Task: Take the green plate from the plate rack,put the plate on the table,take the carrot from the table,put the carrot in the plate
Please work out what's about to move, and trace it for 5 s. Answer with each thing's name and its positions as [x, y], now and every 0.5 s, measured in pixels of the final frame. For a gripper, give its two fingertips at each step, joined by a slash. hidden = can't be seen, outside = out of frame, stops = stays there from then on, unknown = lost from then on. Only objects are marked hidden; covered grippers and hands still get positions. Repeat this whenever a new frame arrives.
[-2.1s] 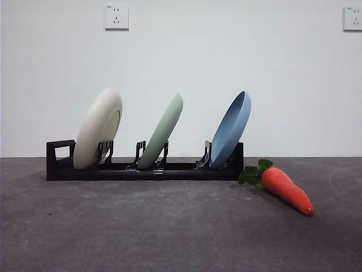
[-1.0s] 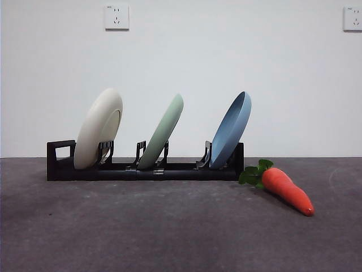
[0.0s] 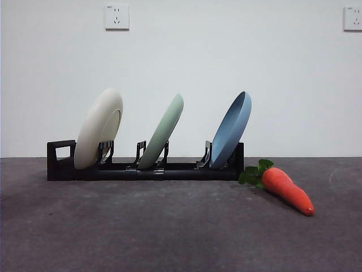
green plate: [161, 131] [161, 131] [161, 131] [161, 131] [161, 130] [159, 50] [152, 96] [149, 178] [150, 199] stops
left gripper: outside [95, 26]/[123, 2] [157, 88]/[191, 80] [168, 110]/[185, 110] [172, 106]/[181, 109] [169, 10]/[179, 14] [174, 82]/[182, 88] [161, 182]/[167, 193] [153, 201]/[175, 216] [153, 194]/[186, 212] outside
right gripper: outside outside outside outside outside outside outside outside [316, 46]/[355, 72] [280, 120]/[329, 139] [259, 175]/[300, 179]

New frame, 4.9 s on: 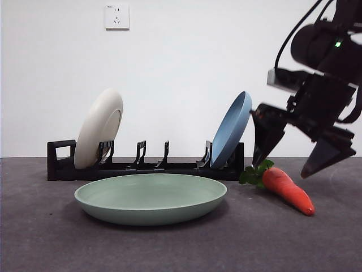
orange carrot with green leaves: [278, 186] [278, 178] [232, 114] [142, 163] [144, 183] [144, 187] stops
right gripper: [255, 167]/[303, 177] [264, 182]/[290, 177] [221, 116]/[246, 114] [130, 165]/[160, 164] [125, 183]/[175, 186] [173, 58]/[233, 98] [253, 5]/[310, 30] outside outside outside outside

